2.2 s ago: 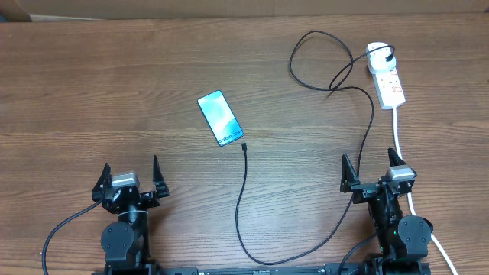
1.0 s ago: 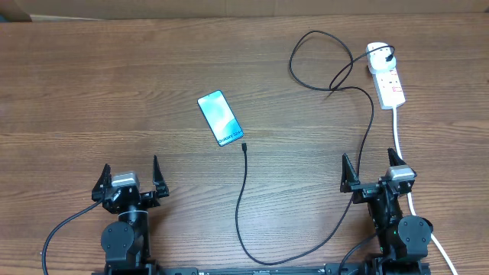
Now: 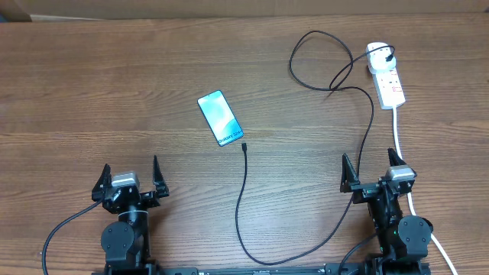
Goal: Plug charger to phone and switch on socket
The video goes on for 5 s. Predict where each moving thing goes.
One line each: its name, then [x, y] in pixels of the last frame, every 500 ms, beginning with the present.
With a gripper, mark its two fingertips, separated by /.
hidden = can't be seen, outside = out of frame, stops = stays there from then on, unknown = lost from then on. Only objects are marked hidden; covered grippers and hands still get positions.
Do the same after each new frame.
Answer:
robot's left gripper: [111, 166]/[153, 159] [122, 159]/[164, 157] [162, 151]/[199, 176] [140, 154]/[183, 174] [156, 117]/[192, 126] [166, 104]/[209, 93] [177, 96]/[215, 75] [192, 107]/[226, 90] [199, 117]/[231, 103] [203, 118]/[236, 109] [204, 118]/[236, 109]

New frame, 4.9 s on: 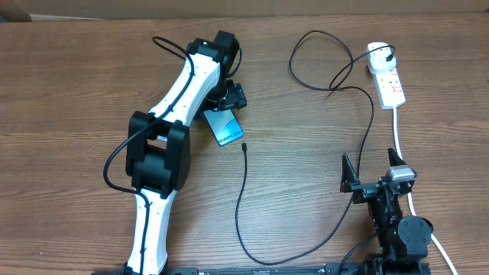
robot's left gripper: [204, 118]/[236, 108] [205, 125]/[237, 116] [206, 125]/[237, 114] [207, 124]/[236, 114] [210, 123]/[234, 115] [209, 123]/[234, 114] [210, 123]/[234, 115] [211, 123]/[233, 115] [211, 124]/[233, 116] stops

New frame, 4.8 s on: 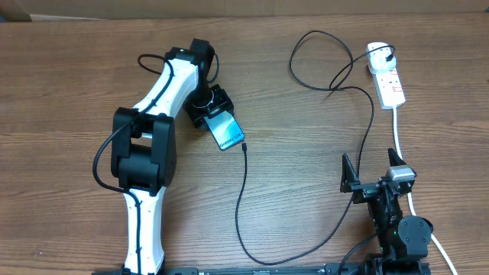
blue-screen smartphone: [219, 122] [220, 123] [222, 124] [223, 123] [224, 123] [224, 123] [224, 121] [226, 115] [236, 106] [251, 92] [243, 84]
robot's left gripper: [212, 127]/[231, 115] [212, 128]/[232, 118] [208, 128]/[235, 118] [209, 129]/[236, 117] [213, 126]/[234, 117] [213, 127]/[233, 118] [212, 129]/[233, 120] [220, 121]/[239, 109] [230, 114]/[244, 97] [252, 96]/[257, 74] [245, 88]/[247, 64]

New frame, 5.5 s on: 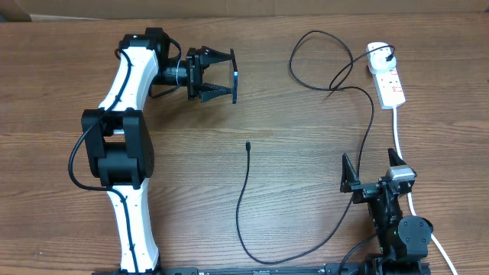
blue-screen smartphone: [235, 76] [226, 80] [218, 79] stops
robot's left gripper: [233, 85]/[233, 60] [228, 91]/[227, 66] [218, 87]/[216, 63] [218, 87]/[216, 63] stops
robot's right gripper: [346, 156]/[388, 150] [346, 154]/[389, 146] [307, 202]/[335, 163] [315, 217]/[342, 170] [316, 172]/[334, 129] [317, 158]/[313, 122] [306, 109]/[313, 105] [303, 110]/[338, 116] [268, 119]/[297, 127] [252, 138]/[275, 144] [248, 142]/[264, 148]

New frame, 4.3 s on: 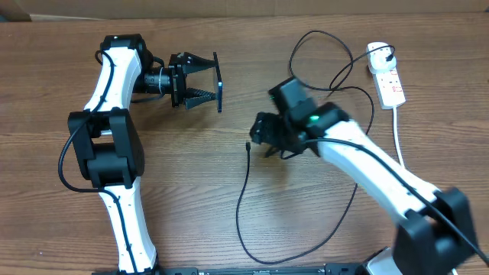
robot's right gripper: [254, 135]/[280, 142] [250, 140]/[268, 145] [248, 149]/[261, 153] [245, 151]/[257, 155] [244, 152]/[254, 155] [246, 151]/[252, 154] [246, 152]/[250, 154] [247, 154]/[249, 154] [248, 155]/[248, 155] [257, 153]/[257, 153] [251, 147]/[251, 147]

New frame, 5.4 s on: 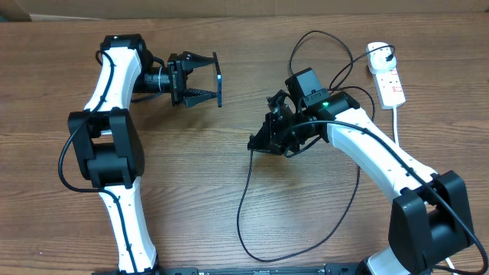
blue-screen smartphone: [218, 79] [219, 88] [233, 92] [227, 72] [210, 76] [216, 80] [215, 79] [215, 79] [215, 79] [217, 80] [220, 82]
black charger cable plug: [251, 140] [260, 145] [273, 147] [279, 147] [277, 137] [273, 139] hidden hidden hidden hidden [284, 148]
robot's left gripper: [218, 88]/[216, 63] [216, 97]/[219, 75] [229, 99]/[237, 80] [216, 75]/[231, 58] [200, 79]/[220, 66] [205, 82]/[227, 71] [205, 82]/[226, 71] [205, 82]/[226, 71] [205, 82]/[226, 71] [205, 82]/[227, 71] [210, 84]/[233, 74]
robot's right gripper: [252, 149]/[252, 149] [258, 157]/[258, 157] [274, 159]/[274, 159] [279, 160]/[279, 160] [278, 147]/[278, 147] [271, 147]/[271, 147] [261, 150]/[270, 152] [254, 149]/[284, 156] [257, 153]/[290, 161] [256, 144]/[287, 151] [249, 118]/[271, 128]

